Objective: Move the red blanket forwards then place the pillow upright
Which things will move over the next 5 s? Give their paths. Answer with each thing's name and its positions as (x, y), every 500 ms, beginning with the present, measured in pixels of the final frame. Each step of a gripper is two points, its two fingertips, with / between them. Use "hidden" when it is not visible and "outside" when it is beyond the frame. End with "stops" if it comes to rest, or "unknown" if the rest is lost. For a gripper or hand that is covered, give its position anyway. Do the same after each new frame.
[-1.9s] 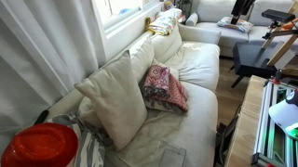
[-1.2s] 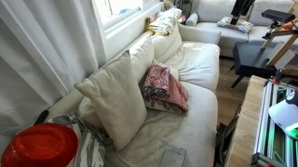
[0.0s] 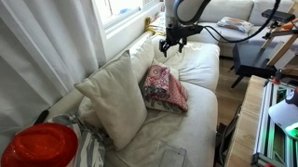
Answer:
red patterned blanket: (164, 89) (164, 89) (164, 89) (164, 89) (164, 89) (164, 89) (165, 89) (165, 89) (166, 89) (170, 90) (174, 90)
gripper: (179, 52)/(166, 56) (169, 55)/(156, 58) (168, 57)/(156, 60) (161, 73)/(149, 75) (156, 79)/(145, 80) (154, 82)/(144, 84) (154, 85)/(145, 87) (152, 86)/(149, 87) (156, 82)/(154, 83) (170, 78)/(169, 79) (184, 82)/(183, 83)

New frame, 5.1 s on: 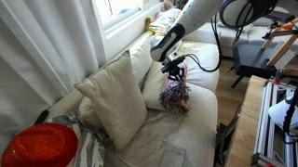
red patterned blanket: (175, 90) (180, 93) (186, 95) (191, 97) stops
gripper: (183, 82)/(182, 83) (183, 82)/(182, 83) (200, 88)/(199, 89) (205, 95)/(204, 96) (204, 90)/(197, 95) (200, 81)/(190, 87) (185, 84)/(174, 89) (181, 86)/(170, 89) (162, 92)/(151, 93) (159, 93)/(149, 91) (153, 93)/(143, 91)

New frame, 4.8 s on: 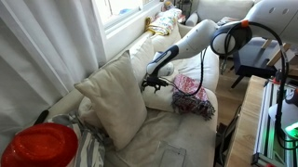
gripper: (155, 93)/(145, 91) (155, 96)/(145, 95) (158, 99)/(150, 100) (156, 101)/(153, 101) (155, 101)/(154, 101) (155, 108)/(149, 110) (156, 107)/(148, 111) (157, 104)/(150, 112) (159, 101)/(154, 110) (163, 99)/(159, 109) (163, 99)/(160, 109)

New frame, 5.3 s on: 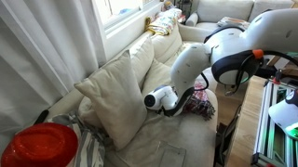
cream pillow: (162, 87) (162, 87) (162, 87) (162, 87) (162, 87) (161, 86) (161, 83) (161, 79) (161, 75) (163, 71) (166, 64)
gripper: (164, 100)/(161, 110) (169, 100)/(166, 110) (170, 102)/(168, 111) (170, 105)/(169, 108) (170, 107)/(170, 107) (168, 103)/(168, 104) (166, 96)/(166, 97) (168, 84)/(168, 84) (169, 79)/(168, 79) (169, 71)/(169, 71) (175, 54)/(175, 54)

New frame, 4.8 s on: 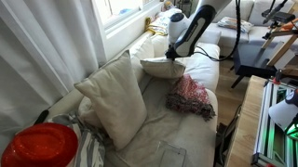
cream pillow: (164, 67) (167, 59) (166, 53) (165, 47) (166, 45) (161, 56) (155, 71) (150, 76) (147, 75) stops
gripper: (173, 60)/(173, 60) (175, 44)/(175, 44) (173, 35)/(172, 35) (169, 25)/(169, 24) (167, 16)/(166, 16) (160, 17)/(160, 17) (155, 43)/(155, 43) (142, 47)/(141, 47) (141, 47)/(137, 45) (148, 49)/(137, 43) (157, 45)/(145, 42)

